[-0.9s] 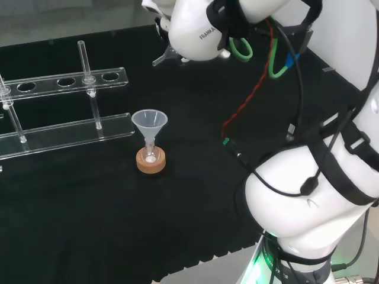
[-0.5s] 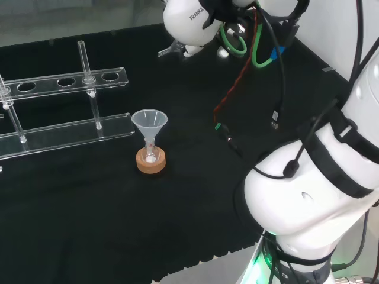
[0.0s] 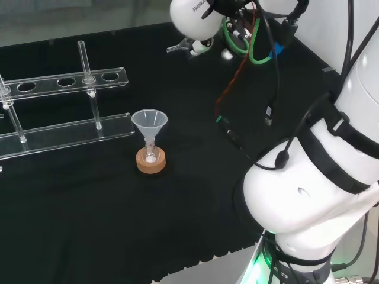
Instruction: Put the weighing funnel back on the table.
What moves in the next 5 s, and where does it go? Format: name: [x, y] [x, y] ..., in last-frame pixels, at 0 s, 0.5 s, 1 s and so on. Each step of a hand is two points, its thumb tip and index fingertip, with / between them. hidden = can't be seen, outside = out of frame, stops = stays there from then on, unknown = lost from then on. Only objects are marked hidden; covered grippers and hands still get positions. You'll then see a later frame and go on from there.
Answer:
glass weighing funnel: [184, 45] [196, 43] [204, 47] [207, 57] [209, 67] [209, 77] [213, 83] [212, 93] [208, 106] [208, 111] [210, 115]
white robot hand: [191, 55]/[187, 38] [201, 54]/[200, 37] [207, 59]/[208, 41] [209, 68]/[212, 51] [210, 78]/[213, 61] [210, 87]/[214, 71] [213, 93]/[218, 76] [212, 104]/[217, 86] [207, 116]/[213, 100] [206, 121]/[212, 105] [207, 120]/[213, 104]

